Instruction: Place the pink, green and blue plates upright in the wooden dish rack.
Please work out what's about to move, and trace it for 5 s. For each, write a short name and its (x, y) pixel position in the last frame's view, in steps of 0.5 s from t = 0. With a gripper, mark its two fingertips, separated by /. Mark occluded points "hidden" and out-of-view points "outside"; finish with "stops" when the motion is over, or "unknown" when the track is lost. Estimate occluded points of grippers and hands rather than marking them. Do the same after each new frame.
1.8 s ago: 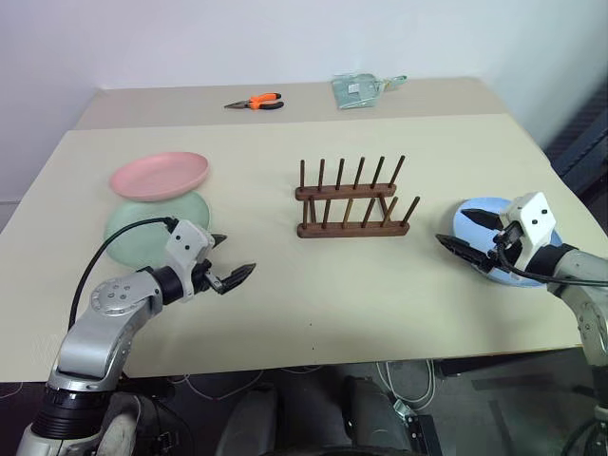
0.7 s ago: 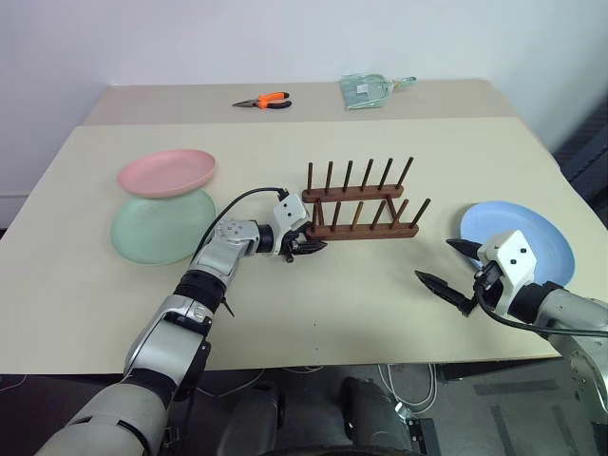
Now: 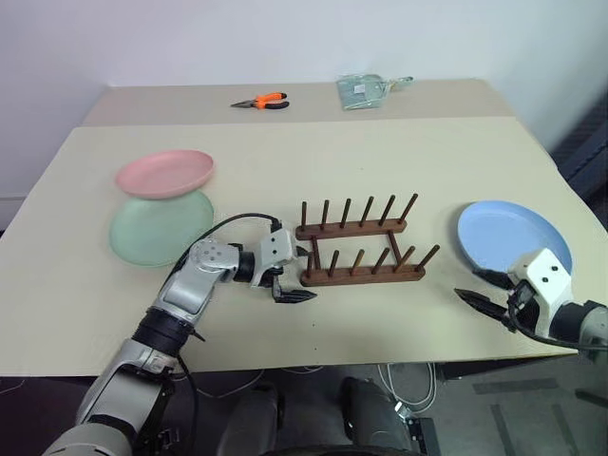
wooden dish rack: (364, 246) (363, 226) (362, 209) stops
pink plate: (165, 174) (165, 174) (165, 174) (166, 173) (176, 163) (277, 126) (349, 115) (415, 85) (424, 129) (426, 163) (424, 175)
left gripper: (312, 255)/(317, 294) (315, 249)/(324, 273) (302, 244)/(316, 259) (212, 206)/(218, 220) (151, 178)/(151, 189) (231, 141)/(231, 149) (300, 117)/(300, 123) (256, 72)/(213, 84) (284, 167)/(281, 195) (252, 208)/(262, 237) (161, 202)/(157, 214)
right gripper: (454, 289)/(472, 271) (421, 265)/(435, 255) (397, 253)/(411, 241) (383, 257)/(404, 233) (373, 260)/(400, 230) (356, 218)/(382, 172) (351, 185)/(359, 156) (397, 142)/(404, 136) (418, 152)/(429, 148) (453, 119)/(484, 106) (422, 105)/(471, 64)

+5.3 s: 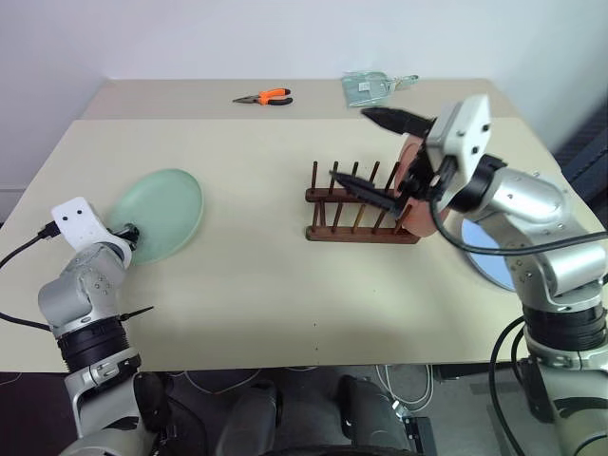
green plate: (154, 217) (234, 172) (315, 143) (348, 113) (393, 124) (376, 169) (387, 179) (379, 177) stops
blue plate: (514, 245) (514, 245) (514, 245) (514, 245) (514, 245) (514, 245) (514, 245) (517, 245) (565, 115) (445, 50) (336, 120)
left gripper: (135, 227)/(136, 235) (185, 164)/(186, 171) (245, 116)/(237, 122) (212, 116)/(180, 121) (267, 234)/(288, 259) (275, 237)/(296, 264) (292, 246)/(310, 275) (302, 245)/(318, 276) (302, 246)/(318, 276) (281, 239)/(298, 266) (260, 236)/(280, 261)
right gripper: (329, 171)/(361, 111) (302, 226)/(314, 175) (302, 204)/(301, 186) (334, 156)/(344, 148) (392, 120)/(412, 119) (373, 142)/(390, 142) (520, 71)/(580, 58) (472, 239)/(496, 226) (514, 148)/(531, 142) (430, 43)/(451, 41) (336, 82)/(355, 82)

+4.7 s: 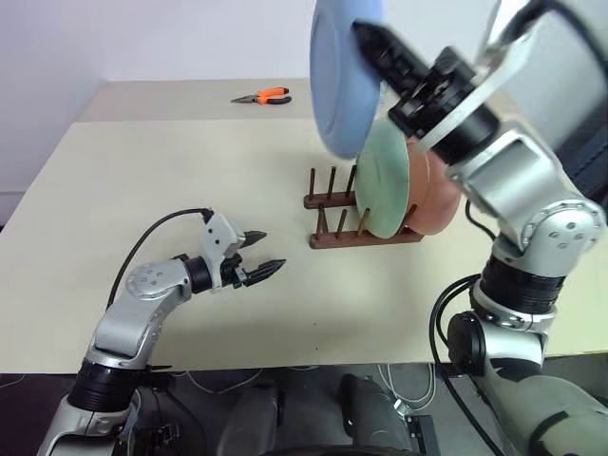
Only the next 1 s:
blue plate: (346, 65) (330, 157) (329, 174)
left gripper: (267, 234)/(286, 259) (256, 237)/(275, 262) (244, 236)/(265, 259)
right gripper: (352, 23)/(373, 23) (325, 122)/(342, 121) (441, 193)/(461, 183)

